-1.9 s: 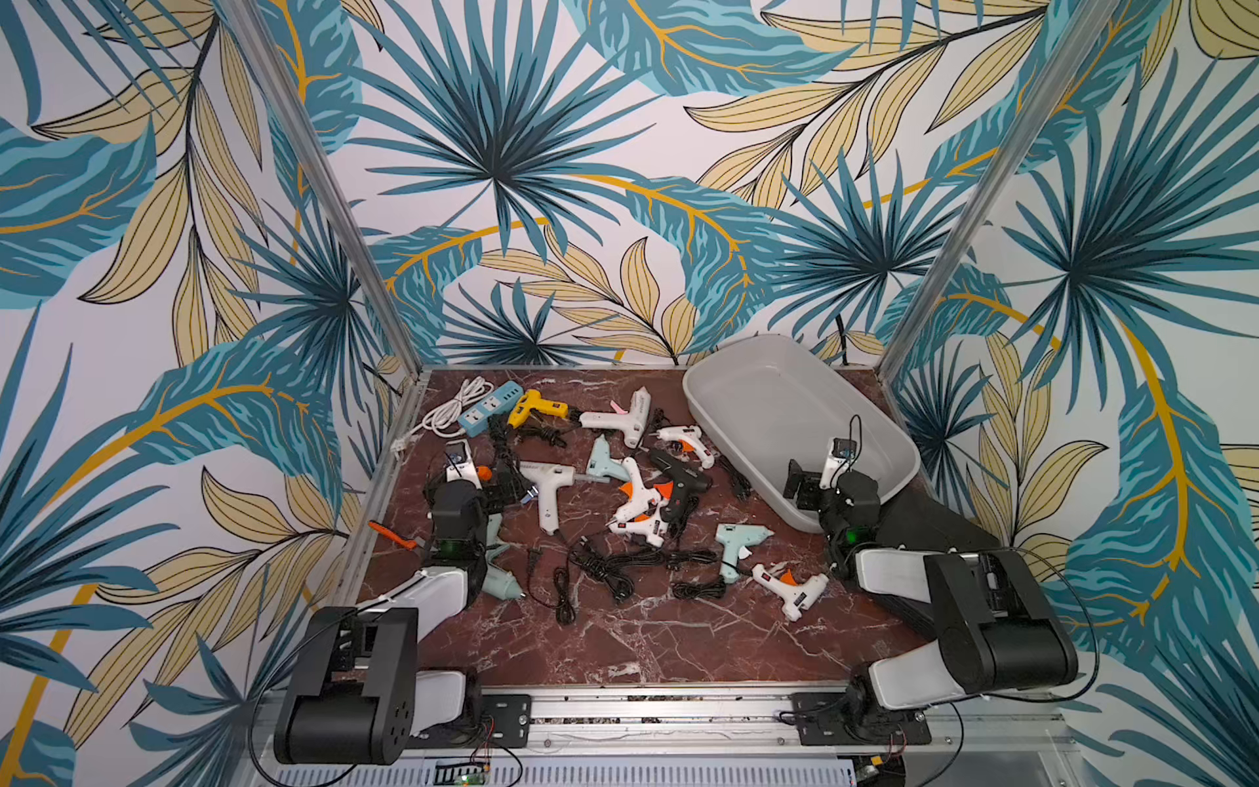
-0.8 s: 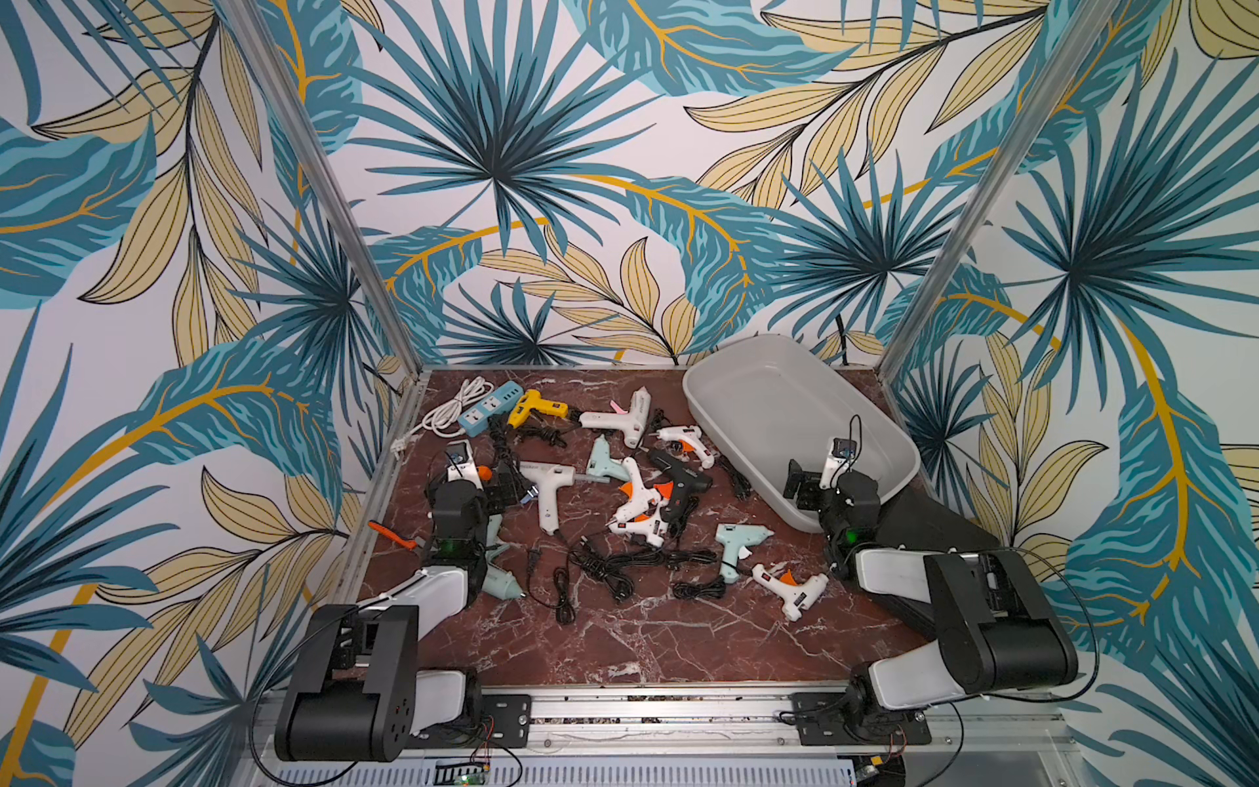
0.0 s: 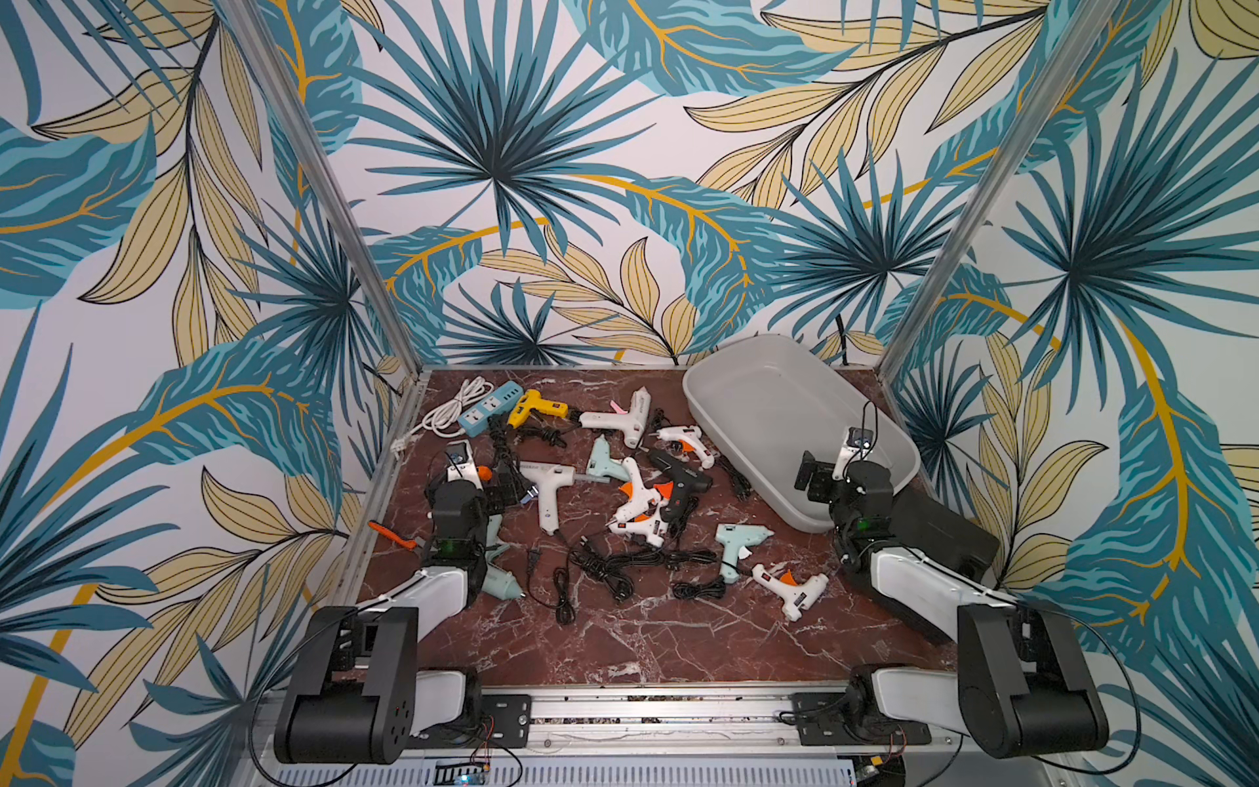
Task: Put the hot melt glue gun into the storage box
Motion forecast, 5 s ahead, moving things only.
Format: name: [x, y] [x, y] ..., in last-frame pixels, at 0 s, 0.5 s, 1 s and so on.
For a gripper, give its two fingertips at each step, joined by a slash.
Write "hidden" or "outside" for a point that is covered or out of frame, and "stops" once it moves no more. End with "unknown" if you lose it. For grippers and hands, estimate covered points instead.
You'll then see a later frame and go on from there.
white glue gun with orange trigger: [791, 588] [791, 588] [791, 588] [791, 588] [791, 588] [791, 588] [791, 588] [791, 584] [795, 575] [797, 553] [801, 496]
robot's left gripper: [448, 473]/[500, 464] [452, 466]/[504, 456] [484, 479]/[534, 470] [494, 483]/[542, 471] stops
robot's right gripper: [806, 454]/[857, 463] [837, 448]/[891, 468] [833, 500]/[884, 525] [810, 574]/[855, 599] [790, 607]/[832, 629] [779, 600]/[817, 620] [770, 599]/[802, 617] [772, 597]/[799, 612] [776, 595]/[793, 604] [790, 577]/[809, 583] [787, 528]/[809, 530]

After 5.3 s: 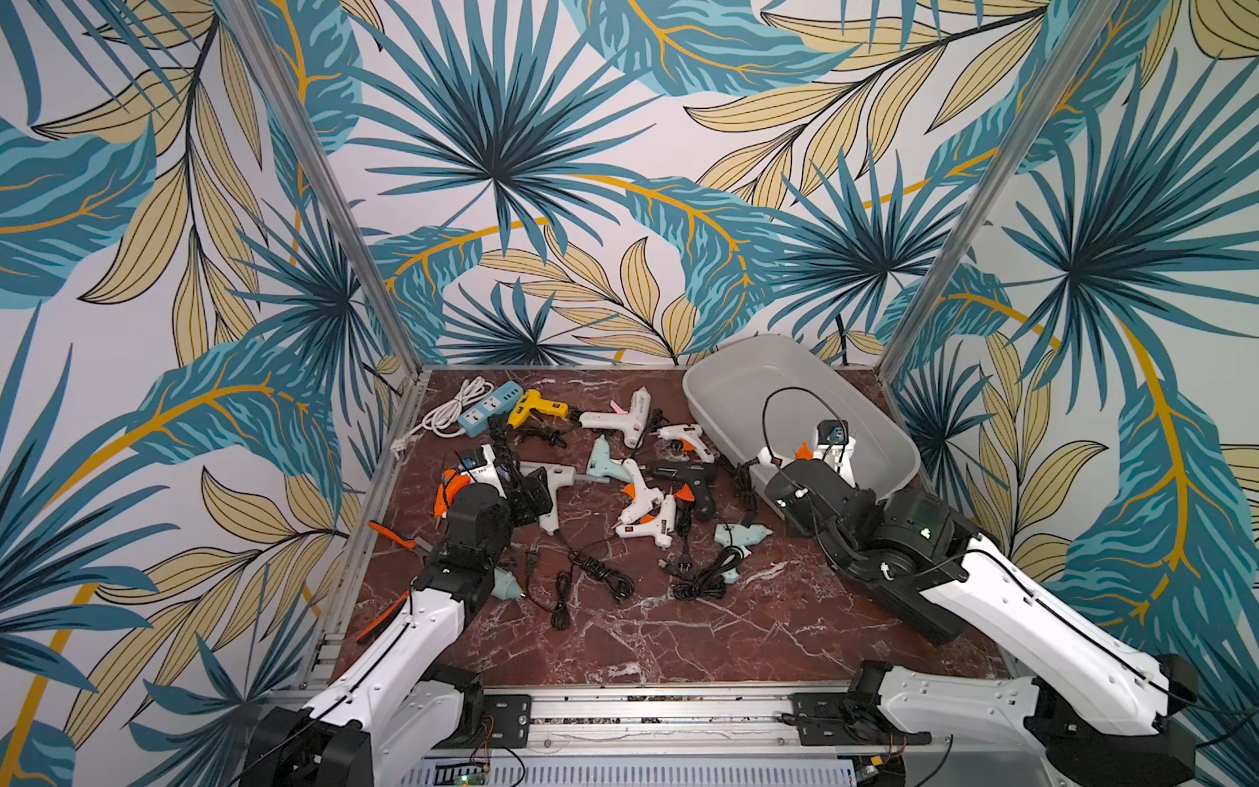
white glue gun with orange trigger: [803, 462] [816, 399] [826, 393] [836, 388] [824, 445] [816, 460] [812, 466] hidden hidden hidden hidden
robot's right gripper: [802, 487]/[825, 488] [819, 427]/[845, 427] [859, 355]/[882, 360] [830, 409]/[848, 414] [817, 461]/[833, 466] [805, 475]/[821, 480] [803, 457]/[831, 465] [725, 464]/[757, 464] [691, 500]/[722, 495] [690, 507]/[717, 501] [699, 508]/[716, 503]

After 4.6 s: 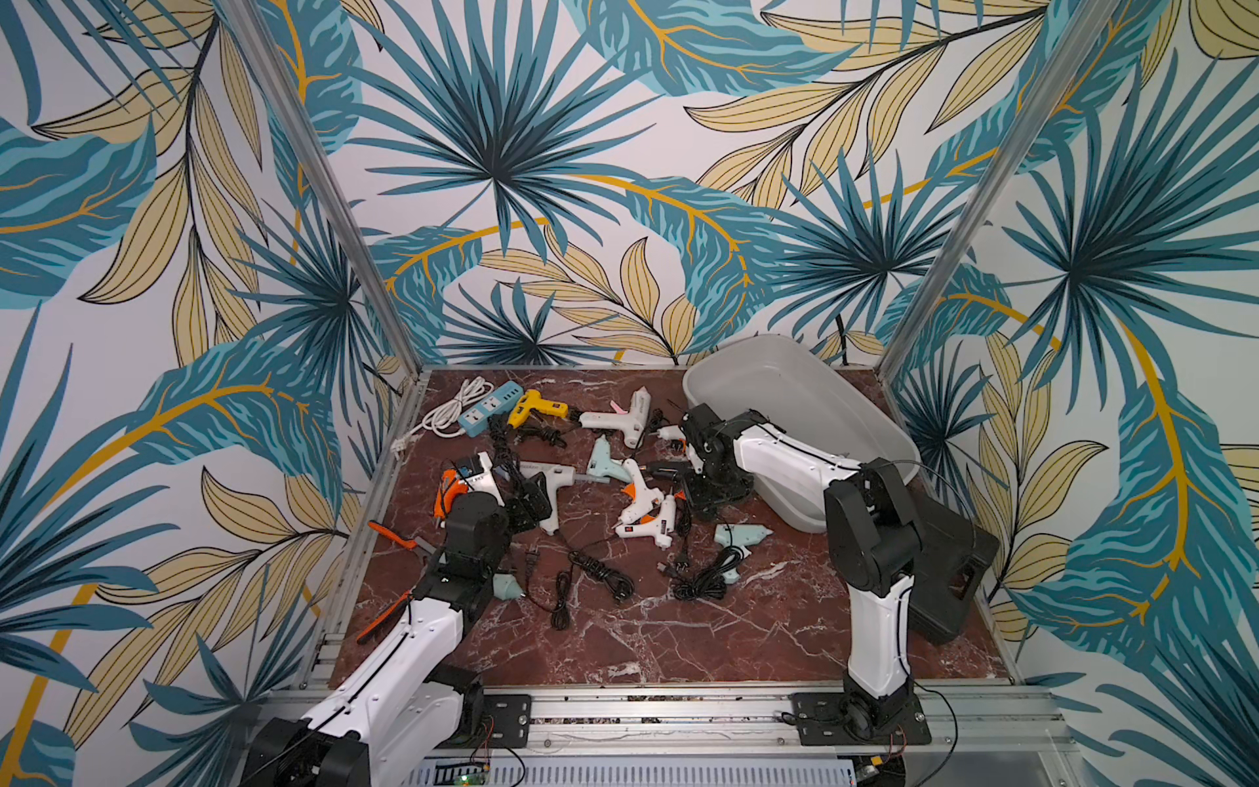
black glue gun: [687, 480] [687, 476] [710, 422] [735, 346] [763, 281] [775, 301] [764, 350] [758, 386] [768, 392] [780, 391] [786, 397]
robot's right gripper: [691, 509]/[716, 503] [701, 504]/[719, 500] [726, 474]/[746, 470] [742, 397]/[765, 395] [774, 317]/[799, 316] [786, 344]/[807, 345] [766, 387]/[784, 388] [755, 418]/[772, 419] [774, 413]/[791, 413] [787, 415]/[803, 416] [781, 417]/[805, 420]

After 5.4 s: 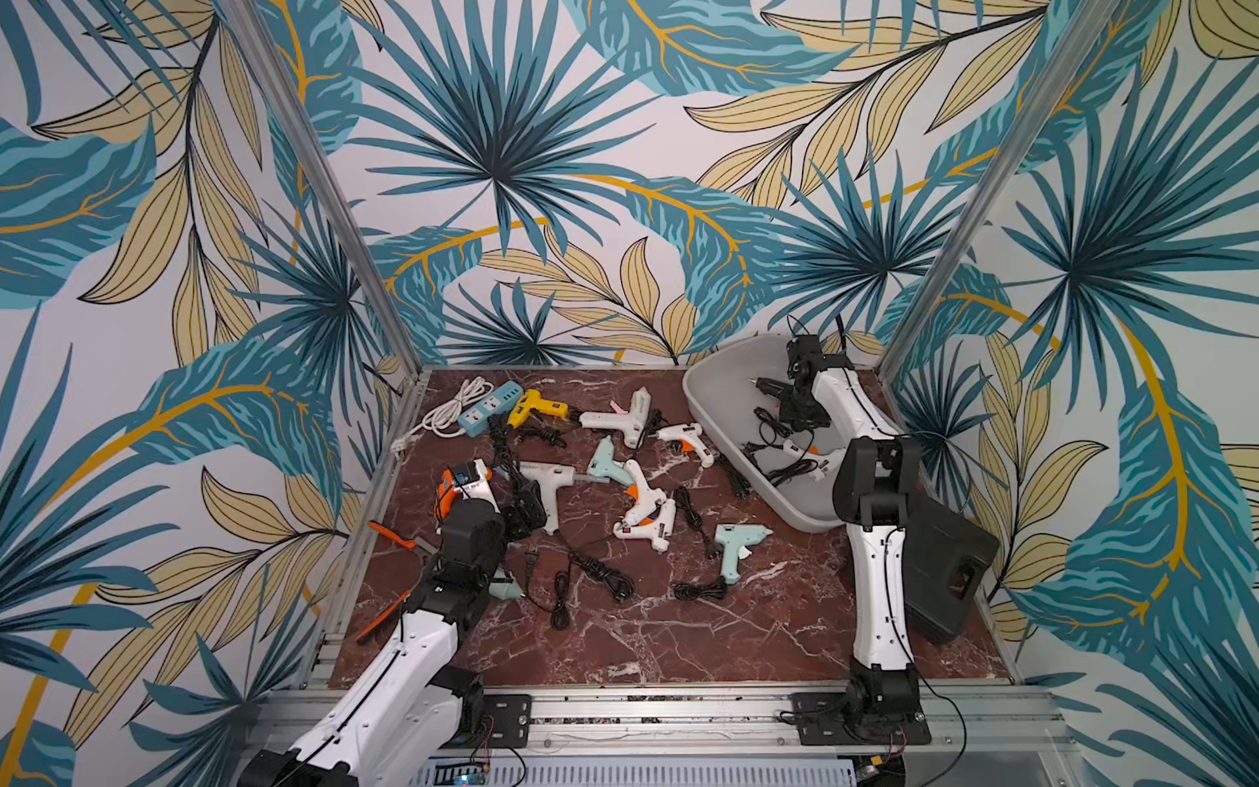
white glue gun with orange trigger: [643, 496] [643, 496] [643, 496] [643, 496] [643, 496] [645, 496] [647, 496] [650, 485] [659, 457] [699, 402] [751, 351]
robot's right gripper: [791, 420]/[817, 422] [800, 427]/[827, 429] [796, 427]/[829, 431] [743, 427]/[776, 428] [644, 453]/[673, 446] [618, 470]/[647, 457] [624, 469]/[641, 460] [630, 467]/[642, 461] [639, 429]/[654, 424] [695, 348]/[712, 348] [781, 311]/[796, 317]

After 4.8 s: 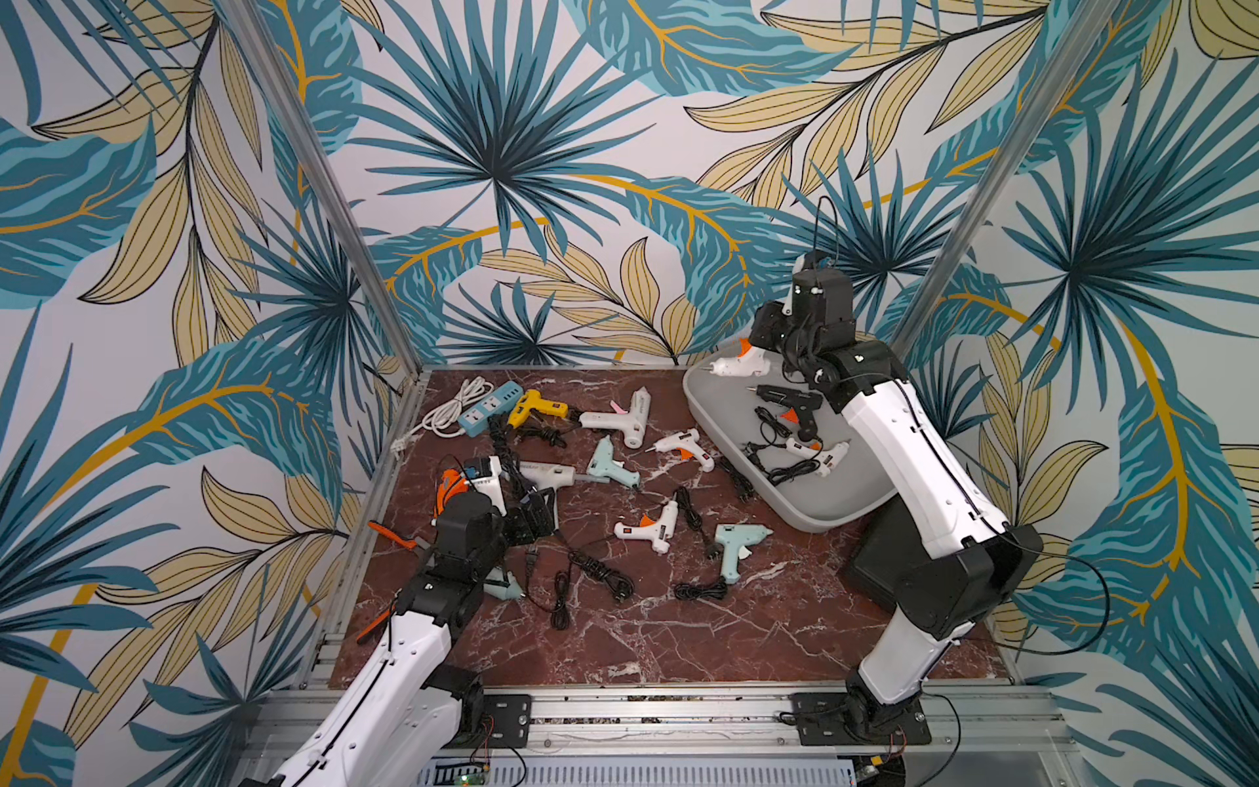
white glue gun with orange trigger: [748, 358] [755, 348] [753, 367] [743, 390] [740, 404] [738, 414] stops
robot's left gripper: [505, 500]/[552, 492] [505, 501]/[552, 493] [507, 502]/[555, 496] [508, 501]/[556, 494] [508, 500]/[556, 494] [509, 500]/[556, 494] [509, 500]/[556, 493] [512, 498]/[558, 492] [511, 501]/[557, 494] [524, 504]/[569, 505] [578, 483]/[614, 504]
robot's right gripper: [758, 313]/[774, 318] [768, 306]/[782, 311] [771, 327]/[784, 332] [756, 357]/[768, 363] [758, 375]/[769, 383] [759, 389]/[777, 403] [754, 385]/[782, 402] [757, 372]/[776, 379] [748, 406]/[761, 410] [744, 403]/[766, 410] [759, 391]/[803, 406]

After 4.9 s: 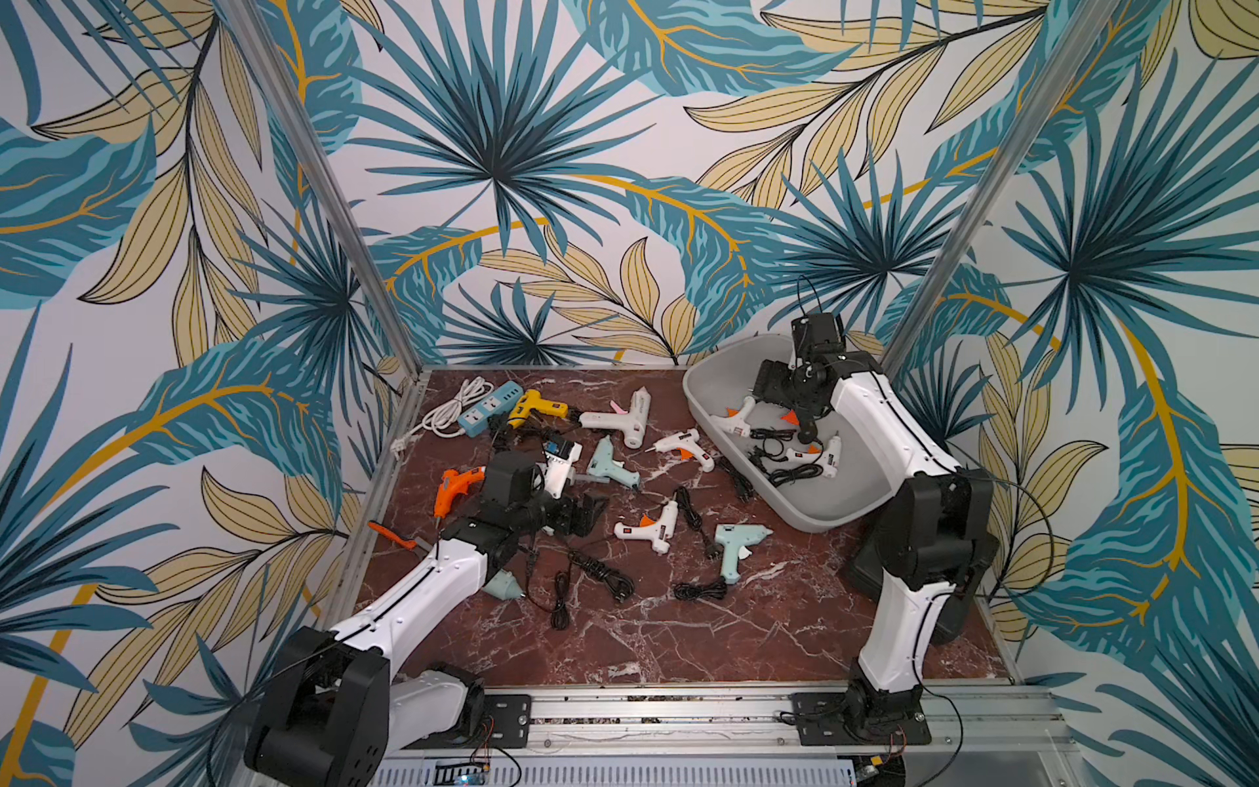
white glue gun with orange trigger: [651, 527] [651, 527] [651, 527] [651, 523] [651, 518] [648, 519] [653, 486] [654, 473] [655, 458] [682, 427] [694, 374]
robot's left gripper: [571, 483]/[609, 501] [604, 483]/[632, 516] [627, 500]/[643, 530] [623, 514]/[635, 541] [631, 522]/[637, 537] [629, 526]/[634, 539] [634, 488]/[642, 501] [638, 484]/[647, 497] [639, 481]/[648, 494] [591, 456]/[634, 492] [543, 466]/[595, 481]
robot's right gripper: [758, 387]/[797, 400] [777, 437]/[824, 456] [787, 456]/[834, 479] [786, 459]/[833, 482] [782, 458]/[828, 481] [768, 465]/[810, 488] [716, 463]/[743, 476] [660, 469]/[681, 472] [652, 463]/[659, 464] [681, 433]/[689, 433] [695, 382]/[706, 379]

